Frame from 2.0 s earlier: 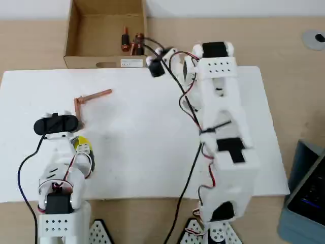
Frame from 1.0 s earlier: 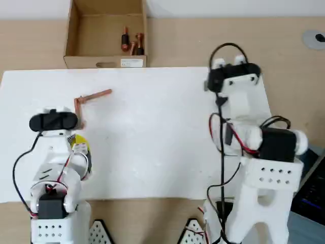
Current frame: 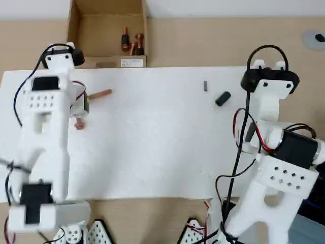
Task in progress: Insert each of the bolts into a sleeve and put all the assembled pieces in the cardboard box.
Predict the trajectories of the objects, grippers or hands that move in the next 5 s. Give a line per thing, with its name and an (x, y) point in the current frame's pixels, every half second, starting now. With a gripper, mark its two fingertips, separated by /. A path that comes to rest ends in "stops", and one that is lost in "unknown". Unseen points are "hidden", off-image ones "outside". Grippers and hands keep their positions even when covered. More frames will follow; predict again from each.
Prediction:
copper bolt: (78, 114) (78, 114) (78, 114) (78, 114) (68, 107) (60, 102) (61, 108) (64, 117) stops
copper bolt: (95, 96) (95, 96) (95, 96) (100, 100) (108, 107) (114, 113) stops
left gripper: (69, 105)/(85, 103) (73, 115)/(89, 115) (70, 122)/(83, 122) (74, 122)/(81, 121) (67, 116)/(74, 112) (63, 110)/(68, 104) (65, 110)/(66, 103) (65, 109)/(67, 98) (61, 109)/(70, 90) (51, 106)/(76, 100) (51, 105)/(75, 116)

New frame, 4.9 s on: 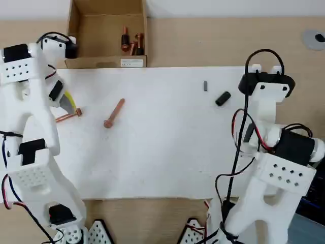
copper bolt: (64, 117) (64, 117) (64, 117) (68, 117) (67, 108) (73, 93) (91, 119) (98, 117) (99, 115) (103, 117) (116, 125)
black sleeve: hidden hidden hidden hidden hidden hidden (241, 126) (212, 123) (174, 122) (148, 139) (146, 141)
left gripper: (50, 104)/(75, 113) (57, 108)/(74, 129) (70, 108)/(80, 123) (75, 108)/(80, 116) (73, 99)/(78, 104) (74, 83)/(80, 87) (87, 104)/(96, 105) (90, 106)/(99, 104) (86, 110)/(95, 103) (89, 113)/(99, 106) (102, 120)/(112, 114)
right gripper: (250, 121)/(261, 124) (248, 122)/(259, 124) (239, 121)/(250, 121) (239, 121)/(250, 121) (239, 120)/(250, 120) (241, 118)/(253, 117) (234, 127)/(247, 126) (205, 125)/(218, 122) (168, 127)/(180, 122) (144, 144)/(154, 137) (142, 147)/(152, 139)

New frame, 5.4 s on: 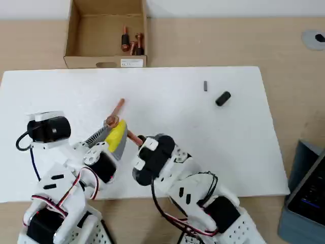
copper bolt: (125, 131) (123, 127) (128, 134) (141, 143) (149, 148) (156, 144) (175, 129) hidden hidden hidden hidden
black sleeve: (144, 143) (143, 143) (143, 144) hidden hidden (152, 141) (173, 126) hidden hidden hidden hidden
left gripper: (113, 125)/(123, 119) (109, 120)/(120, 114) (114, 127)/(126, 121) (123, 131)/(141, 130) (119, 129)/(141, 129) (89, 122)/(101, 120) (60, 134)/(65, 132) (62, 143)/(67, 141) (62, 146)/(68, 145) stops
right gripper: (141, 149)/(151, 141) (140, 149)/(150, 141) (139, 149)/(149, 142) (139, 149)/(149, 142) (140, 149)/(150, 142) (147, 145)/(158, 138) (164, 120)/(175, 114) (146, 73)/(156, 68) (135, 55)/(145, 49) (129, 55)/(138, 49) (125, 55)/(136, 49)

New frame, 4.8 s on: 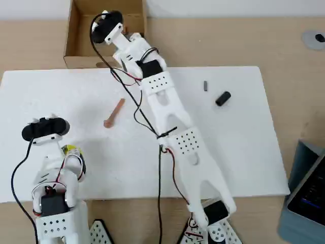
right gripper: (125, 55)/(135, 49) (126, 55)/(137, 48) (127, 55)/(140, 47) (139, 52)/(151, 45) (164, 49)/(178, 44) (195, 50)/(211, 47) (209, 68)/(227, 69) (211, 90)/(232, 95) (212, 92)/(230, 101) (214, 93)/(229, 101) (217, 90)/(229, 97)

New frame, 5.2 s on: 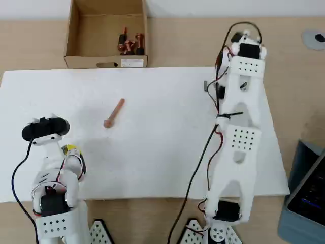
copper bolt: (114, 113) (114, 113) (114, 113) (114, 113) (114, 113) (114, 113) (114, 113) (114, 113) (112, 107) (109, 101) (100, 94)
black sleeve: (224, 91) hidden hidden hidden hidden (236, 142) stops
left gripper: (62, 146)/(68, 145) (62, 146)/(68, 145) (62, 146)/(68, 145) (69, 142)/(76, 142) (79, 134)/(89, 136) (89, 125)/(102, 129) (97, 112)/(113, 117) (104, 114)/(114, 120) (103, 111)/(112, 115) (103, 108)/(111, 109) (99, 102)/(105, 100)
right gripper: (219, 89)/(229, 95) (222, 65)/(233, 69) (230, 70)/(241, 72) (232, 95)/(245, 98) (230, 122)/(243, 126) (228, 143)/(242, 148) stops

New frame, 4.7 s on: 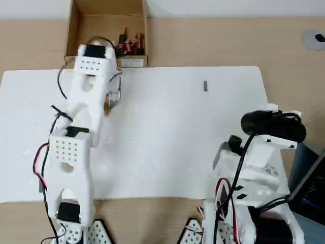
copper bolt: (108, 99) (91, 97) (66, 108) (56, 113) (59, 118) stops
left gripper: (103, 107)/(110, 107) (93, 104)/(97, 101) (73, 111)/(73, 105) (64, 113)/(63, 106) (63, 109)/(64, 98) (54, 101)/(67, 91) (53, 109)/(68, 121) (57, 107)/(67, 120) (55, 107)/(64, 119) (58, 109)/(65, 119) (61, 111)/(66, 120)

